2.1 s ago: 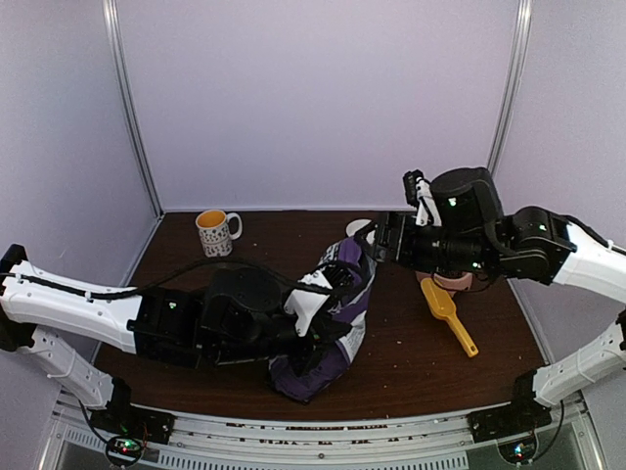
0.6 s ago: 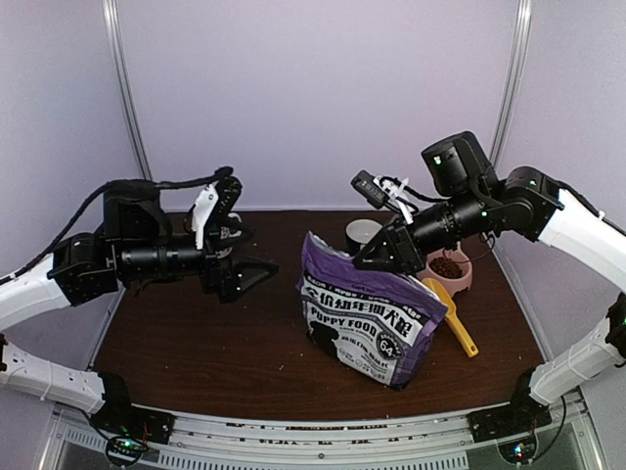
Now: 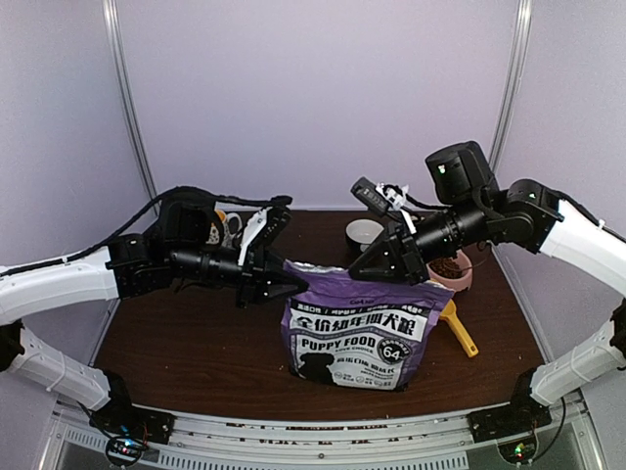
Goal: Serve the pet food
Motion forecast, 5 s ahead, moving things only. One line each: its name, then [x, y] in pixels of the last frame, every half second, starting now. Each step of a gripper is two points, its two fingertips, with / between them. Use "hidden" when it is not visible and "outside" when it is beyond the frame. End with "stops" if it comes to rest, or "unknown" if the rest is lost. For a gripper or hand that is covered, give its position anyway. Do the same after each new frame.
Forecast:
purple puppy food bag: [362, 326] [358, 327] [344, 331] [343, 331] [346, 329] [348, 329] stops
left gripper: [308, 287]/[307, 283] [304, 290]/[303, 287] [291, 290]/[290, 286] [292, 301]/[291, 297] [299, 316]/[298, 312] [297, 304]/[294, 296] [290, 273]/[282, 256] [295, 300]/[289, 272] [294, 289]/[292, 283] stops
right gripper: [348, 273]/[350, 269] [348, 292]/[354, 261] [323, 291]/[326, 282] [326, 288]/[327, 284] [335, 285]/[337, 281] [339, 285]/[341, 282] [338, 288]/[340, 285] [338, 289]/[340, 285] [338, 289]/[339, 285] [322, 291]/[324, 287] [307, 291]/[309, 287]

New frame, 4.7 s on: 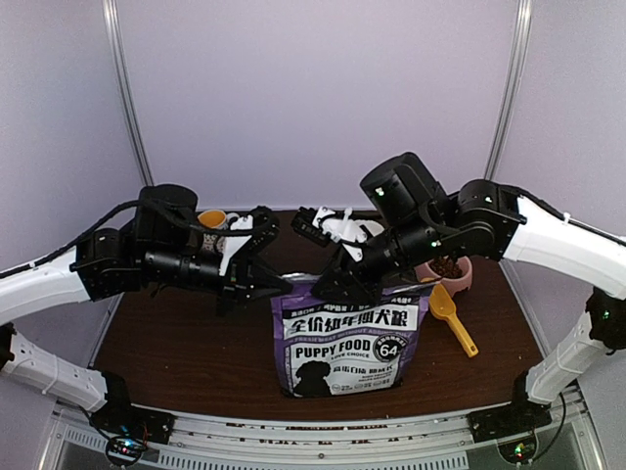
left gripper: [292, 289]/[291, 286] [293, 291]/[292, 288] [299, 291]/[298, 288] [300, 287]/[299, 284] [301, 288]/[300, 284] [301, 286]/[300, 283] [304, 289]/[303, 286] [309, 285]/[308, 282] stops
right gripper: [311, 293]/[313, 289] [304, 290]/[306, 286] [304, 290]/[306, 286] [306, 290]/[308, 286] [304, 287]/[306, 283] [309, 285]/[311, 281] [314, 284]/[316, 280] [316, 284]/[318, 280] [321, 283]/[323, 280] [328, 281]/[330, 277] [332, 280]/[334, 276]

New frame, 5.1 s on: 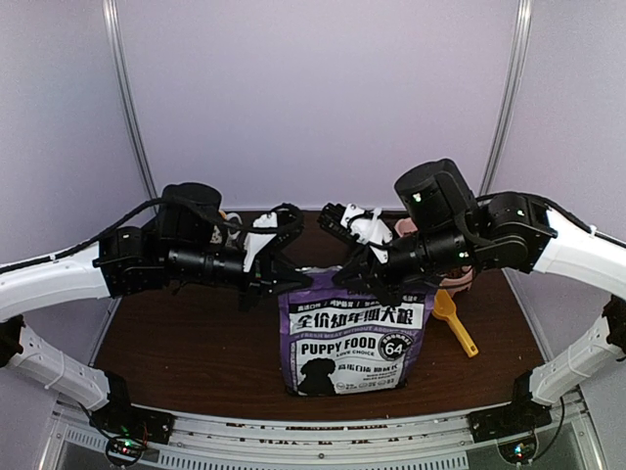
purple puppy food bag: [353, 330] [353, 330] [351, 329] [344, 328] [338, 327] [334, 326] [334, 326] [333, 325] [329, 323] [324, 321] [317, 320]
left gripper: [313, 283]/[312, 279] [314, 284]/[313, 281] [312, 283]/[311, 279] [304, 282]/[303, 279] [295, 283]/[294, 279] [292, 283]/[291, 279] [291, 282]/[291, 279] [291, 280]/[290, 277] [285, 277]/[284, 274] [277, 275]/[276, 272] [268, 275]/[266, 271]
right gripper: [332, 280]/[334, 276] [344, 285]/[346, 281] [348, 283]/[350, 279] [350, 279]/[352, 275] [359, 277]/[361, 273] [365, 275]/[367, 271] [370, 274]/[372, 270] [373, 272]/[375, 268] [375, 270]/[377, 266] [386, 269]/[388, 265] [400, 288]/[412, 269]

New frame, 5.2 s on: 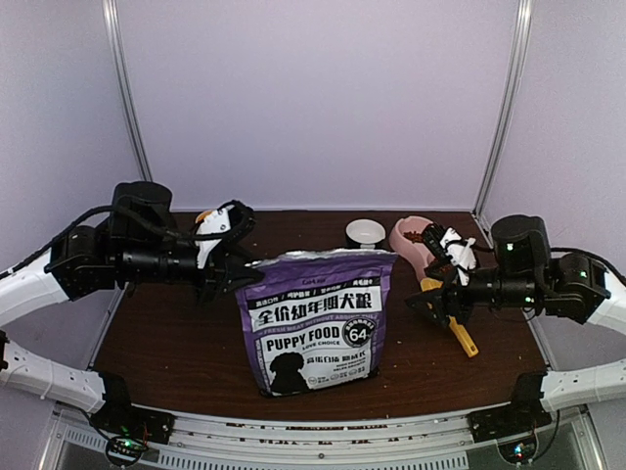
left gripper: [264, 276]/[261, 271] [289, 260]/[279, 227] [312, 268]/[308, 262] [308, 264]/[305, 260] [309, 267]/[306, 262] [310, 267]/[307, 262] [305, 272]/[303, 268] [314, 271]/[311, 266] [335, 267]/[332, 262] [340, 258]/[330, 234] [307, 216]/[291, 194]
right gripper: [406, 302]/[424, 271] [389, 281]/[405, 253] [360, 271]/[369, 241] [352, 261]/[354, 258] [353, 262]/[355, 258] [355, 262]/[357, 258] [356, 262]/[358, 258] [357, 263]/[359, 259] [360, 263]/[362, 259] [365, 261]/[371, 244] [388, 228]/[395, 209]

